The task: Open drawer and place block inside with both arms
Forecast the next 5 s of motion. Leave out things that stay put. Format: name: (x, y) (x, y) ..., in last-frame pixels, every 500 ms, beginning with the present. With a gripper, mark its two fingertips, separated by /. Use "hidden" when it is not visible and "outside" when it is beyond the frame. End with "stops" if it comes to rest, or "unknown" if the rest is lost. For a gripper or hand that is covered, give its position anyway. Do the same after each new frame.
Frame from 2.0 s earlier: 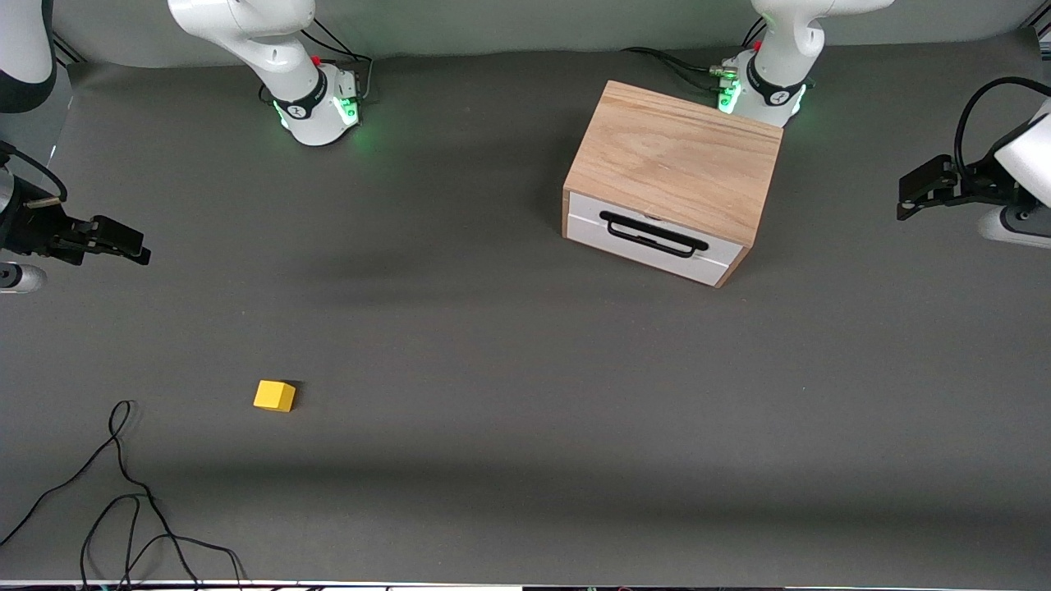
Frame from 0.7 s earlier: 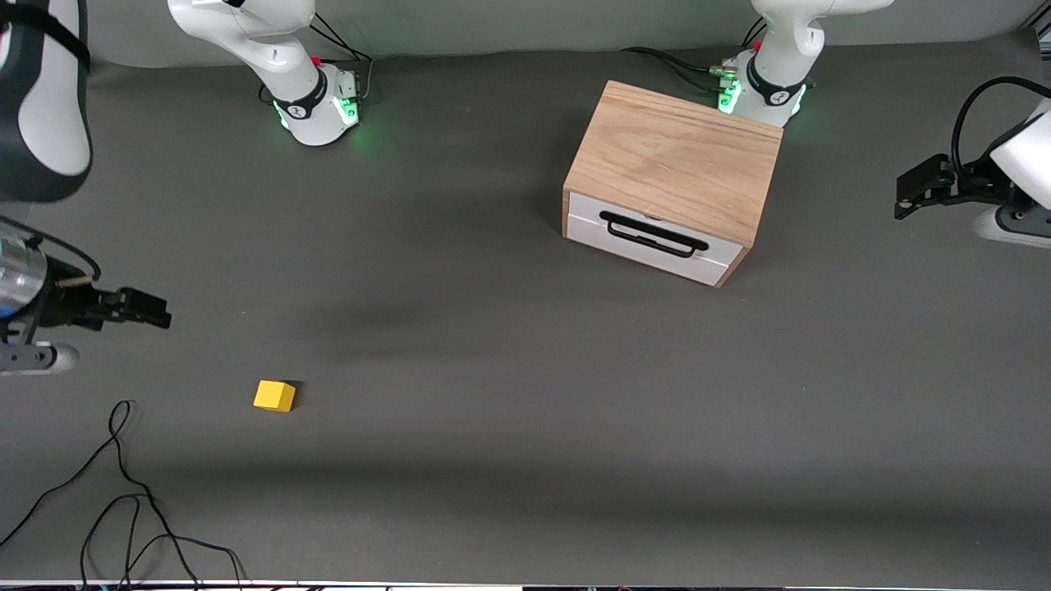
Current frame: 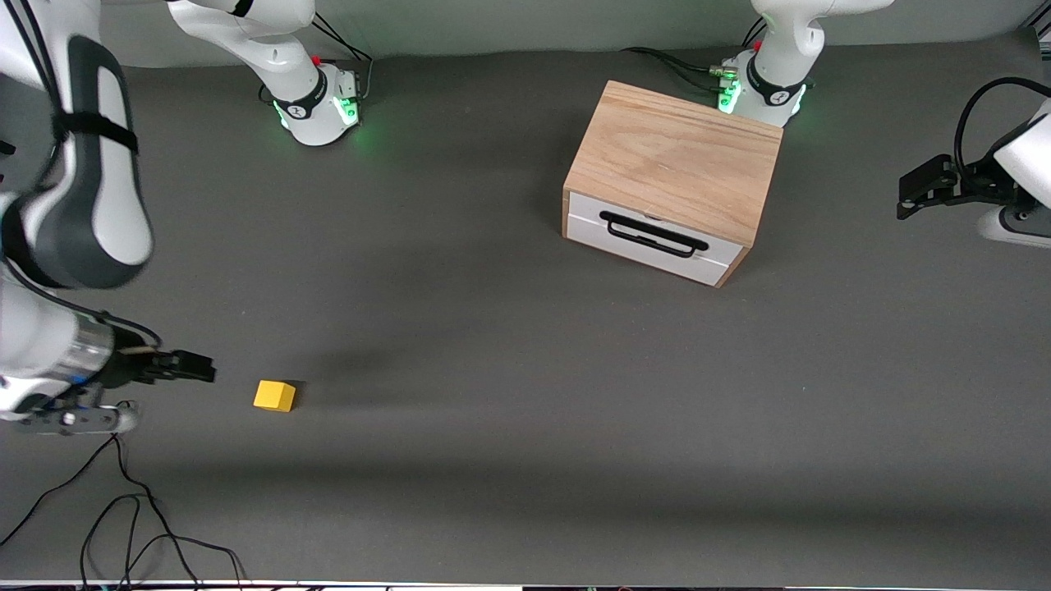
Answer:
yellow block: (274, 396) (274, 396) (274, 396) (274, 396) (274, 396) (274, 396) (262, 391) (199, 346) (165, 307) (182, 275) (183, 252)
robot's left gripper: (903, 213)/(981, 224) (904, 213)/(982, 223) (905, 213)/(982, 223) (905, 213)/(982, 223) (905, 213)/(982, 223) (905, 213)/(983, 223) (905, 213)/(983, 223) (905, 213)/(983, 223) (898, 214)/(974, 225) (873, 220)/(942, 231) (771, 241)/(834, 231)
robot's right gripper: (155, 377)/(210, 375) (217, 389)/(262, 390) (241, 392)/(283, 394) (248, 394)/(289, 396) (251, 394)/(292, 396) (262, 396)/(286, 397) (256, 398)/(280, 399) (189, 359)/(218, 360) (141, 298)/(173, 298) (175, 257)/(207, 258) (170, 250)/(202, 251)

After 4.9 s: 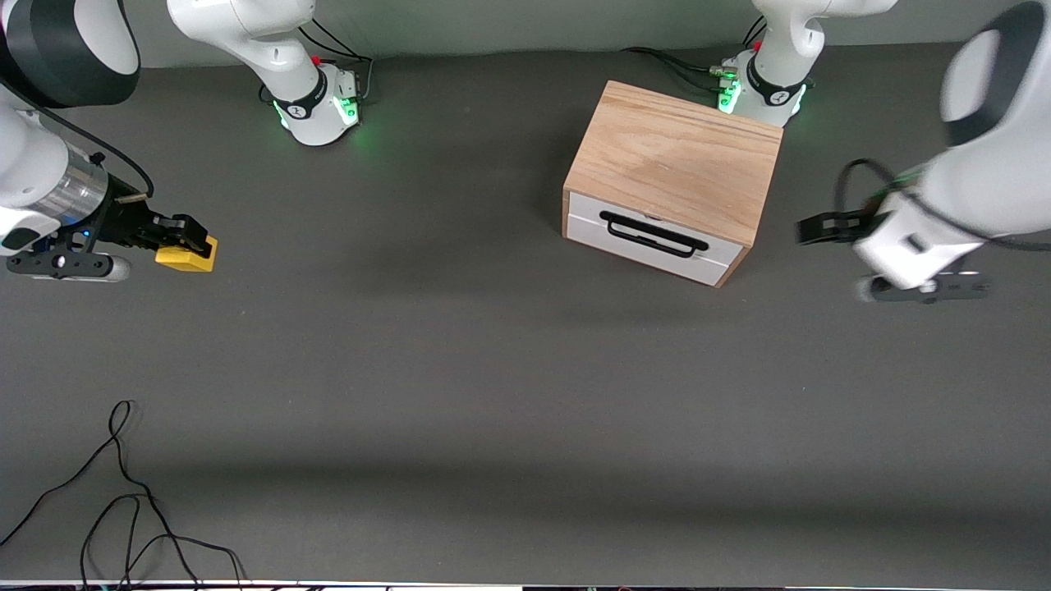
yellow block: (187, 253) (166, 250) (150, 255) (144, 257) stops
white-fronted wooden drawer: (660, 210) (660, 210) (660, 210) (660, 210) (660, 210) (659, 213) (655, 225) (651, 234) (649, 240) (642, 256) (637, 268)
robot's left gripper: (801, 238)/(866, 234) (690, 258)/(740, 227) (636, 277)/(670, 242) (636, 281)/(662, 242) (635, 285)/(659, 245) (632, 291)/(656, 251) (627, 309)/(651, 269) (621, 322)/(645, 282) (616, 328)/(640, 289) (604, 351)/(627, 313) (585, 359)/(609, 322)
robot's right gripper: (175, 251)/(207, 252) (156, 247)/(188, 250) (137, 251)/(170, 252) (129, 262)/(162, 263) stops

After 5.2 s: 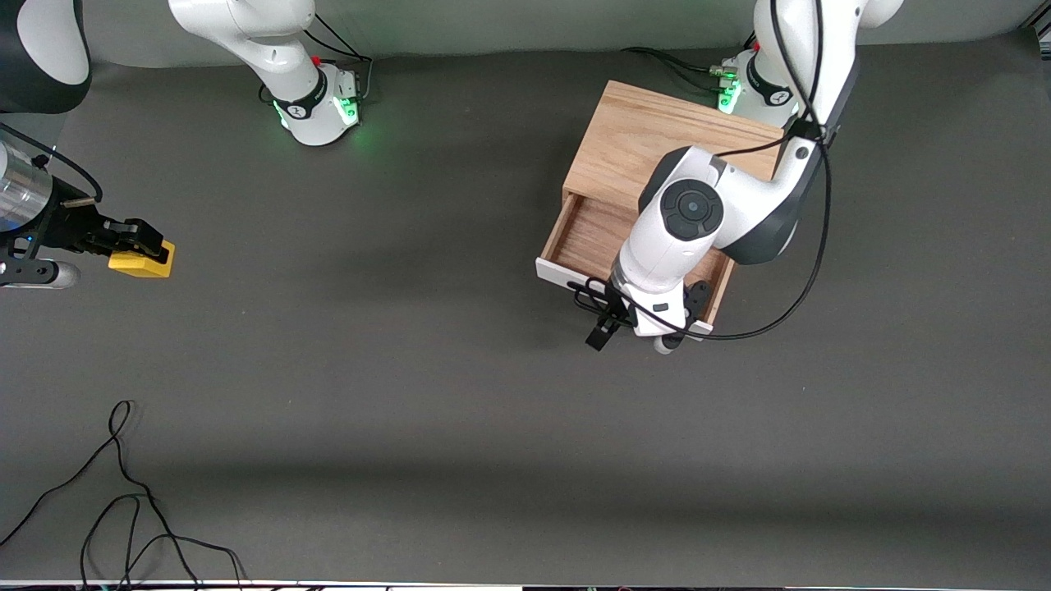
yellow block: (141, 259) (149, 258) (200, 252) (305, 232) (419, 217) hidden hidden hidden hidden (591, 248) (591, 248)
robot's left gripper: (596, 339)/(622, 301) (655, 257)/(695, 214) (779, 214)/(841, 190) (820, 238)/(890, 236) (816, 239)/(888, 244) (828, 231)/(900, 235) (831, 221)/(903, 225) stops
robot's right gripper: (130, 257)/(164, 258) (136, 257)/(170, 257) (177, 251)/(211, 253) (289, 226)/(321, 230) (431, 211)/(462, 219) (538, 225)/(567, 237) (576, 230)/(603, 241) (578, 241)/(604, 251) (579, 244)/(603, 254) (575, 241)/(610, 255) (574, 230)/(620, 249)

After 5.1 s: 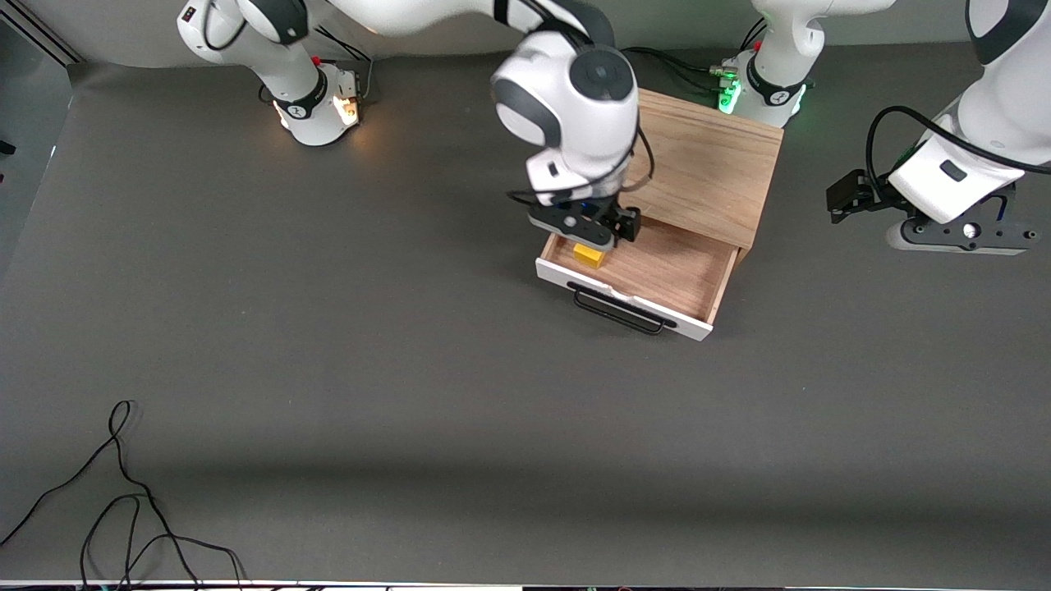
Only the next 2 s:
robot's right gripper: (567, 223)/(614, 242) (436, 222)/(494, 242) (205, 252)/(269, 260) (95, 248)/(159, 248) (59, 249)/(123, 250)

